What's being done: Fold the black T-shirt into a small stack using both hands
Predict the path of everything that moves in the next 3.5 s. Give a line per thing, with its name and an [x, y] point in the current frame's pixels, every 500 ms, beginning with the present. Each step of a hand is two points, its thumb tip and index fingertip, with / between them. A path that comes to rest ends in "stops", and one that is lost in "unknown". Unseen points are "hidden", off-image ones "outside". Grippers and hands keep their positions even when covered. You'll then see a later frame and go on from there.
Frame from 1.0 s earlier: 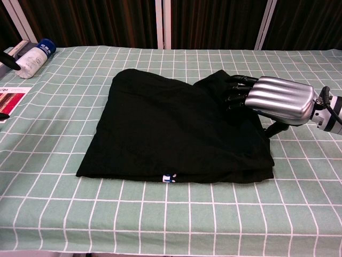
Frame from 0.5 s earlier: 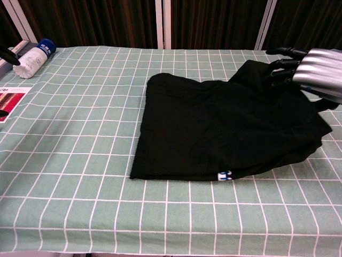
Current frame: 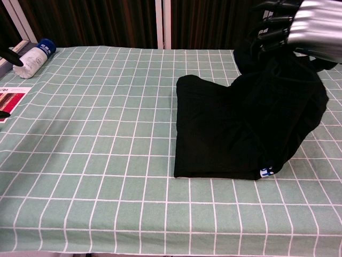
black T-shirt: [246, 115] [224, 131] [217, 132] [216, 130] [215, 131] [214, 133] stops
left hand: [10, 115]/[22, 65] [3, 122]/[16, 72] [0, 124]/[13, 74] [0, 123]/[12, 71] [0, 122]/[11, 70] [0, 119]/[5, 67] [0, 119]/[6, 67] outside
right hand: [293, 67]/[260, 56] [219, 104]/[192, 102] [188, 108]/[145, 108] [214, 88]/[174, 77] [218, 93]/[185, 77] [210, 92]/[176, 76] [225, 129]/[184, 112] [242, 110]/[203, 82]

